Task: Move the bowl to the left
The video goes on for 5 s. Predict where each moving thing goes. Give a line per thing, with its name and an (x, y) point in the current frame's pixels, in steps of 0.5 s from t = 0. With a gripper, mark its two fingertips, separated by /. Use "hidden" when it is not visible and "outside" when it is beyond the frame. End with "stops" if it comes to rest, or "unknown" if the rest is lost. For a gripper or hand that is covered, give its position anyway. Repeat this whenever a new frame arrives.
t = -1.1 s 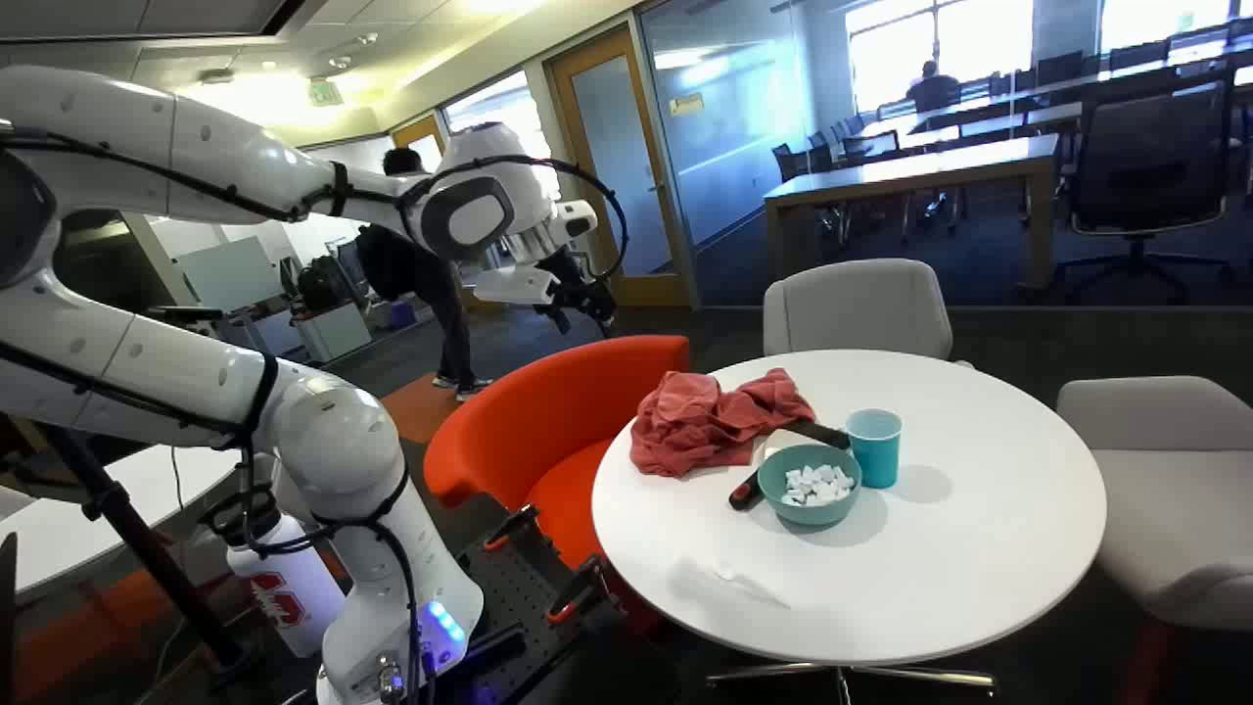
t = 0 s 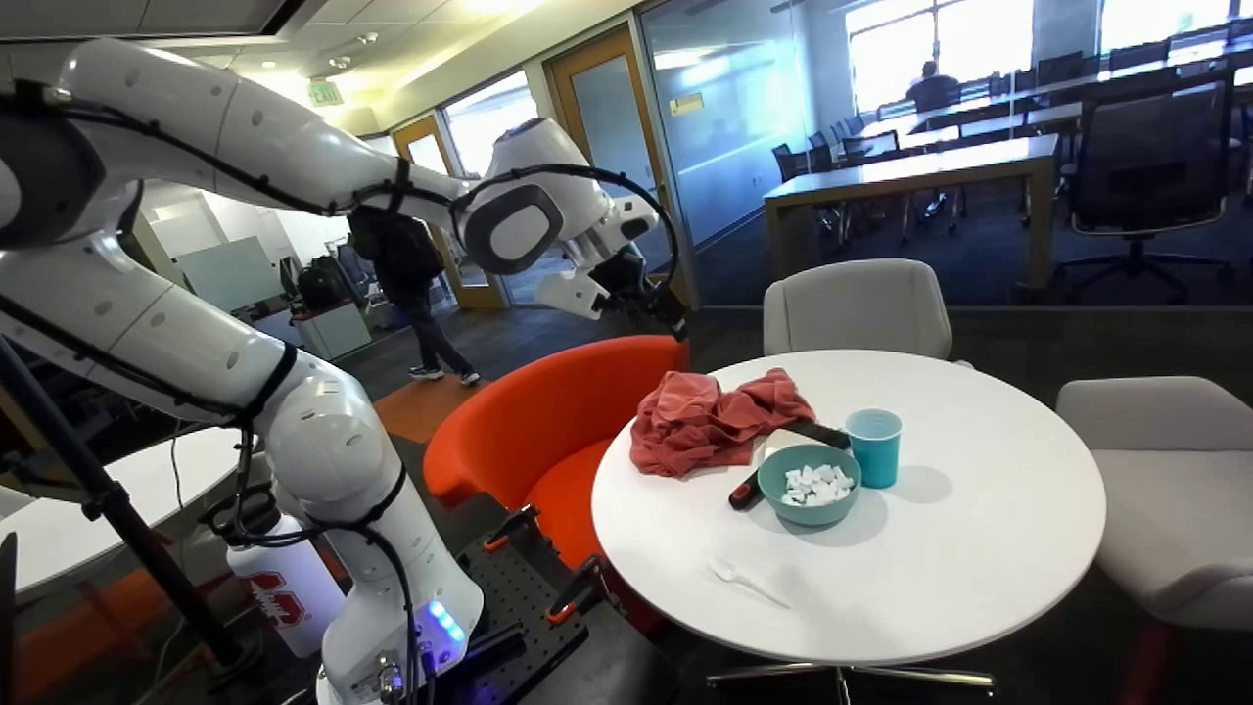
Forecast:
teal bowl with white pieces: (809, 484) (809, 484) (809, 484) (809, 484) (809, 484) (809, 484) (809, 484) (812, 483) (822, 479) (796, 473) (747, 472)
blue plastic cup: (873, 448) (873, 448) (873, 448) (873, 448) (873, 448) (873, 448) (873, 448) (885, 445) (929, 431) stops
gripper: (686, 337)/(648, 328) (749, 392)/(715, 373) (801, 437)/(767, 413) (831, 477)/(797, 448) (833, 480)/(800, 450) (842, 499)/(810, 467) (854, 522)/(828, 491) (854, 518)/(845, 508) (854, 506)/(852, 504) (836, 493)/(834, 491) (796, 486)/(793, 484)

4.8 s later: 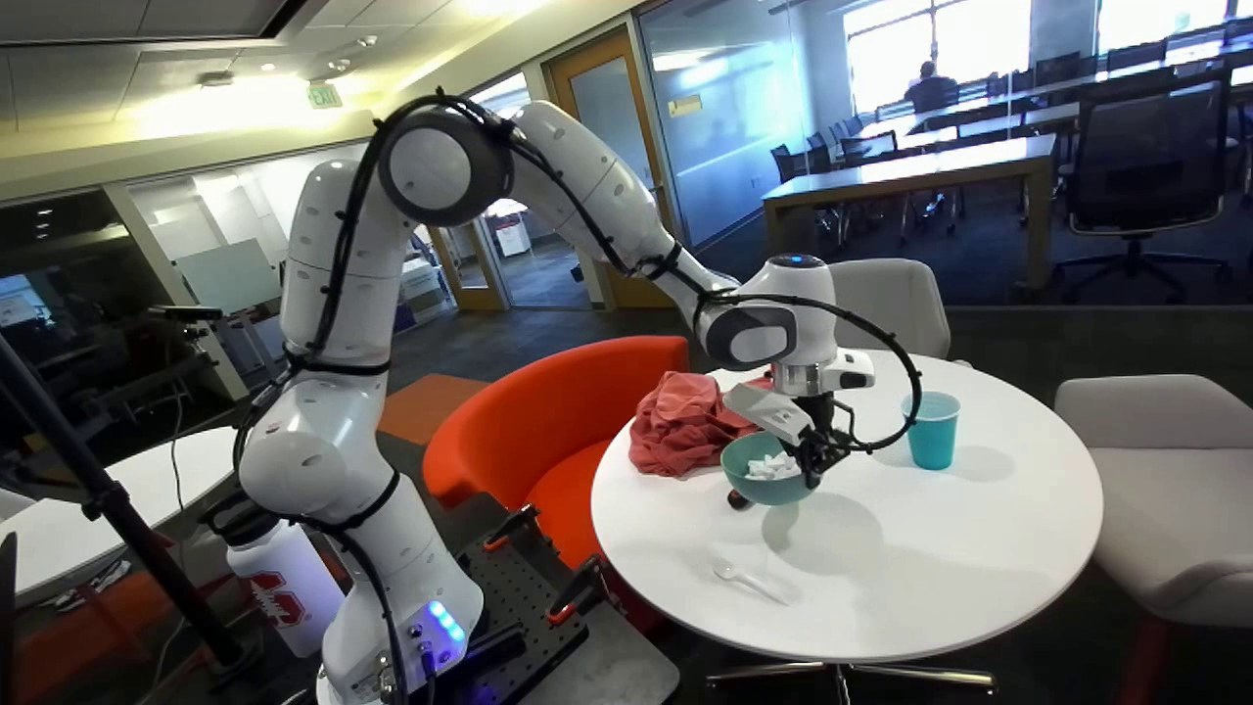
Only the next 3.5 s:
teal bowl with white pieces: (769, 468) (713, 479) (678, 489) (647, 497) stops
gripper: (815, 485)/(812, 484) (760, 491)/(758, 490) (719, 492)/(716, 492) (695, 490)/(693, 490) (688, 487)/(682, 487) (703, 481)/(670, 481) (706, 445)/(659, 442) (716, 428)/(667, 424)

